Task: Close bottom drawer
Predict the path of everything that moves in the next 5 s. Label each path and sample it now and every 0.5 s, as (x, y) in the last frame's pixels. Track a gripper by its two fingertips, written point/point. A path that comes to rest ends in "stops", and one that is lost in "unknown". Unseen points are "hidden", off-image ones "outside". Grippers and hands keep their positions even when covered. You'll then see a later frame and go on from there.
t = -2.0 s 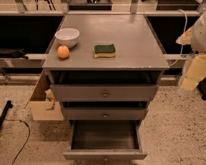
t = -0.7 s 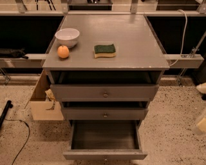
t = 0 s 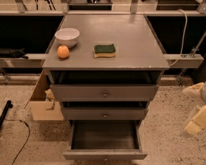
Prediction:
robot gripper: (182, 92)/(183, 135) (175, 98)/(172, 135) (166, 104)/(161, 137) (161, 109)/(153, 139) (166, 115)/(151, 142) (164, 119)/(145, 144) (164, 118)/(144, 141) (151, 124)/(129, 145) (145, 128)/(122, 147) (143, 131)/(118, 148) (142, 134)/(115, 149)

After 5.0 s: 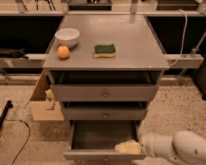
robot gripper: (142, 134)/(115, 149) (149, 132)/(120, 148) (151, 132)/(122, 148) (146, 136)/(118, 152) (142, 149)/(118, 161) (138, 150)/(114, 164) (136, 149)/(111, 164) (137, 148)/(113, 164) (139, 149)/(116, 164) (137, 145)/(116, 164) (135, 142)/(117, 164)

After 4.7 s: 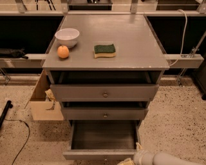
robot gripper: (137, 143)/(116, 164) (135, 141)/(118, 164) (132, 142)/(119, 164) (130, 145)/(120, 164) (128, 148)/(120, 164) (129, 148)/(121, 164) (130, 149)/(122, 164) stops

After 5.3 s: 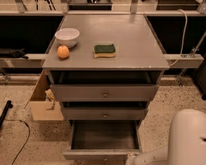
grey bottom drawer: (105, 139) (105, 139) (105, 139) (105, 139) (105, 139) (105, 139) (105, 139) (105, 139) (105, 137) (105, 133) (105, 129)
robot gripper: (129, 153)/(123, 164) (126, 157)/(124, 162) (124, 160)/(123, 164) (124, 159)/(123, 162) (124, 158)/(123, 161) (124, 158)/(123, 161) (124, 158)/(123, 161) (124, 157)/(122, 162) (125, 155)/(121, 164) (126, 150)/(119, 164) (126, 144)/(115, 164)

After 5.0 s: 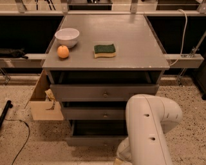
robot gripper: (126, 144)/(115, 164) (124, 148)/(118, 159) (122, 150)/(119, 155) (121, 150)/(118, 153) (119, 148)/(117, 151) (120, 146)/(118, 149) (122, 139)/(120, 141) stops

